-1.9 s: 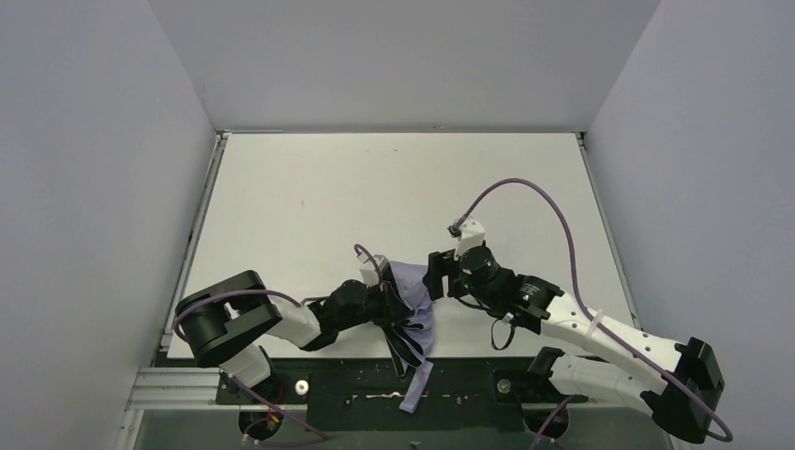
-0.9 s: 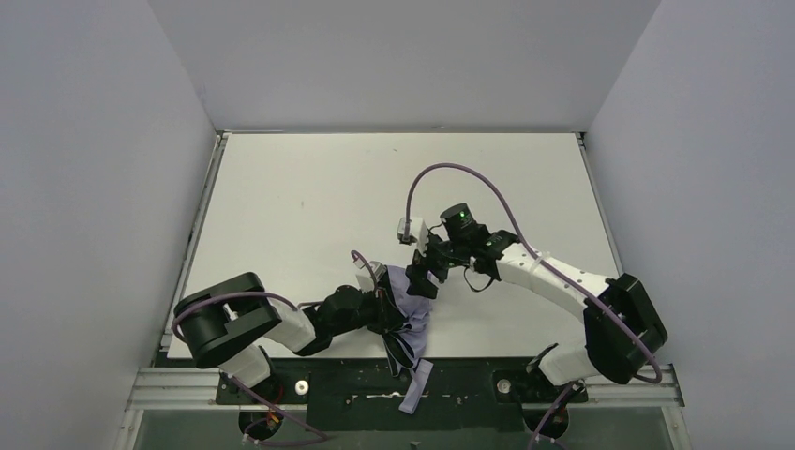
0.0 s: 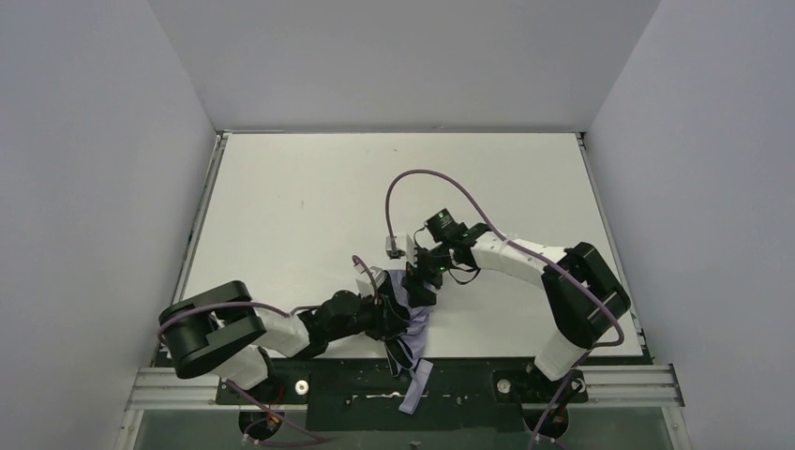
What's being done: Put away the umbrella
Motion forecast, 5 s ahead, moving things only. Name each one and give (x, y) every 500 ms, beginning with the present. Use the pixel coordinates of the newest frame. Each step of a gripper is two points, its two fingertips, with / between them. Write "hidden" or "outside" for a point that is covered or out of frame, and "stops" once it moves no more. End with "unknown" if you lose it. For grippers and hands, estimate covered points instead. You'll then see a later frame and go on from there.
lavender folding umbrella: (402, 316) (400, 317) (398, 314) (397, 309) (397, 306) (397, 304) (398, 300) (401, 296) (404, 293) (408, 294) (411, 295)
robot's left gripper: (403, 324)/(407, 326) (365, 317)/(383, 326) (328, 262)/(353, 263) (346, 238)/(372, 247) (365, 244)/(382, 259) (379, 265)/(391, 281) (383, 271)/(393, 285) (394, 268)/(401, 281) (398, 268)/(402, 278) (400, 274)/(403, 282) (397, 275)/(400, 282)
robot's right gripper: (409, 304)/(409, 280) (407, 301)/(407, 286) (405, 296)/(402, 281) (401, 283)/(398, 269) (401, 280)/(398, 267) (401, 280)/(398, 267) (402, 277)/(400, 264) (411, 271)/(409, 258) (415, 269)/(413, 256) (423, 274)/(421, 244) (423, 275)/(434, 245)

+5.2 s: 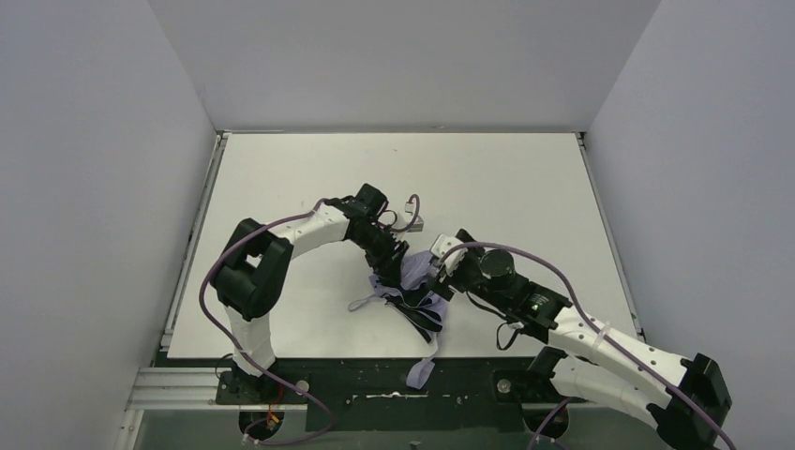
lavender folding umbrella: (411, 295) (413, 299) (415, 305) (416, 307) (416, 307) (415, 307) (412, 306) (409, 305) stops
robot's left gripper: (397, 274)/(400, 282) (401, 277)/(405, 285) (402, 281)/(405, 290) (405, 281)/(406, 289) (405, 282)/(406, 291) (405, 284)/(406, 292) (398, 282)/(400, 292) (383, 252)/(394, 275) (340, 226)/(367, 242) (365, 238)/(385, 252) (387, 274)/(399, 291)
robot's right gripper: (428, 271)/(445, 245) (464, 240)/(492, 233) (475, 232)/(504, 228) (449, 222)/(471, 214) (425, 269)/(438, 255) (423, 289)/(431, 274) (421, 291)/(425, 282) (422, 295)/(425, 286) stops

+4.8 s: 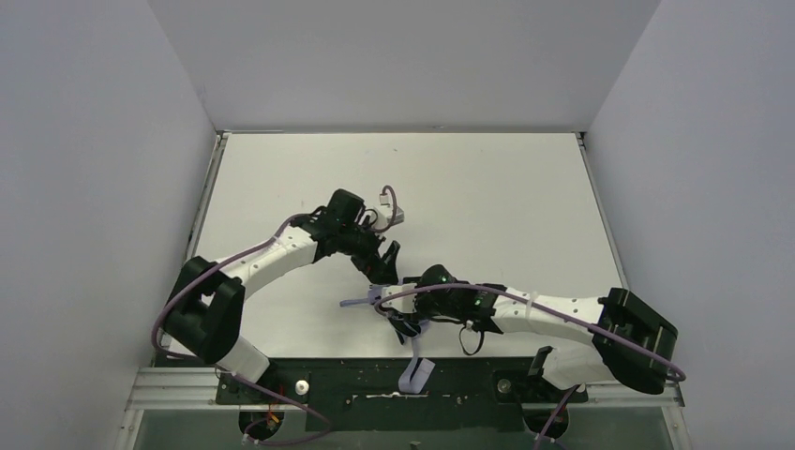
lavender folding umbrella: (405, 310) (406, 307) (407, 305) (406, 300) (397, 285) (387, 267) (384, 261) stops
robot's left gripper: (382, 262)/(397, 280) (394, 283)/(404, 299) (401, 291)/(407, 302) (403, 292)/(406, 298) (389, 278)/(395, 283) (375, 261)/(381, 265) (373, 257)/(379, 262) (370, 255)/(377, 259) stops
robot's right gripper: (418, 296)/(418, 285) (421, 296)/(420, 285) (422, 293)/(422, 283) (428, 294)/(430, 272) (431, 279)/(447, 264) (415, 297)/(433, 296) (404, 312)/(414, 312) (419, 320)/(419, 320) (434, 312)/(434, 312) (440, 292)/(440, 292) (432, 314)/(432, 314)

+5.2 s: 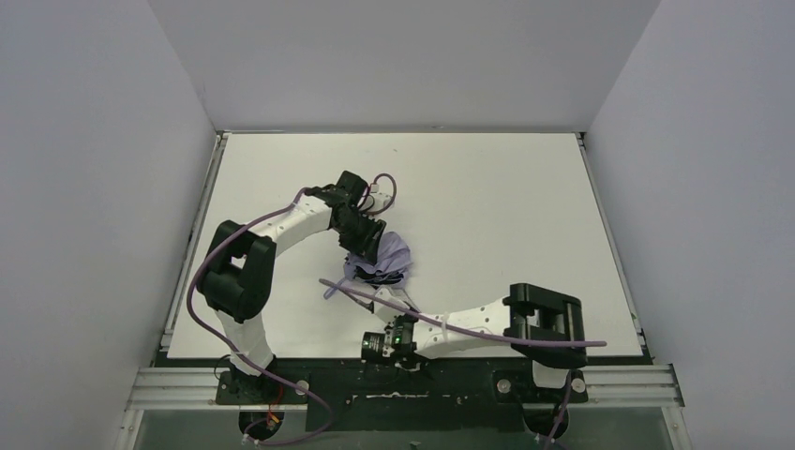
lavender folding umbrella: (378, 262) (368, 245) (371, 248) (379, 255) (390, 267) (394, 274) (396, 278) (396, 278) (393, 277) (388, 276) (384, 275)
robot's left gripper: (365, 257)/(373, 261) (354, 240)/(362, 245) (358, 239)/(365, 245) (369, 246)/(374, 254) (379, 256)/(383, 266) (385, 263)/(387, 273) (386, 264)/(387, 275) (384, 266)/(385, 276) (385, 253)/(391, 281) (346, 240)/(369, 265) (313, 223)/(339, 228)
robot's right gripper: (429, 322)/(429, 322) (438, 341)/(440, 337) (435, 341)/(451, 328) (468, 257)/(492, 259) (444, 228)/(466, 226) (419, 235)/(435, 221) (404, 267)/(408, 247) (403, 275)/(404, 263) (400, 268)/(401, 264) stops

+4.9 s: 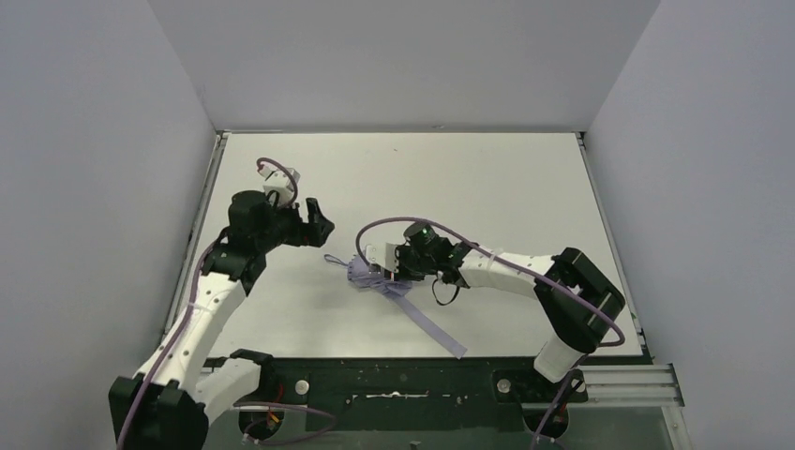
robot's left gripper: (306, 220)/(333, 225) (351, 233)/(370, 246) (370, 257)/(383, 272) (377, 269)/(387, 284) (382, 276)/(386, 282) (385, 279)/(388, 285) (383, 276)/(387, 283) stops
robot's right gripper: (398, 269)/(398, 263) (399, 272)/(399, 267) (400, 273)/(400, 267) (404, 272)/(403, 267) (407, 273)/(406, 266) (424, 281)/(425, 255) (443, 248)/(463, 232) (470, 278)/(494, 283) (470, 286)/(493, 292) (471, 288)/(491, 294) (479, 290)/(487, 292)

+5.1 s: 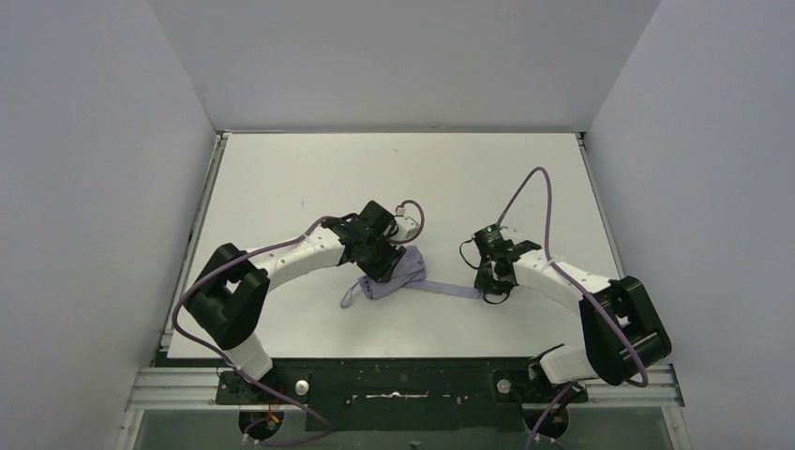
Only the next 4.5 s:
robot's left gripper: (382, 273)/(387, 278) (379, 268)/(386, 272) (379, 266)/(386, 270) (379, 267)/(386, 271) (389, 269)/(395, 276) (393, 269)/(398, 276) stops
robot's right gripper: (481, 290)/(483, 291) (469, 310)/(469, 310) (454, 334)/(454, 334) (451, 339)/(451, 339) (454, 342)/(454, 342) (459, 324)/(472, 326) (483, 282)/(499, 289) (473, 318)/(490, 326) (472, 322)/(489, 331) (468, 321)/(484, 327)

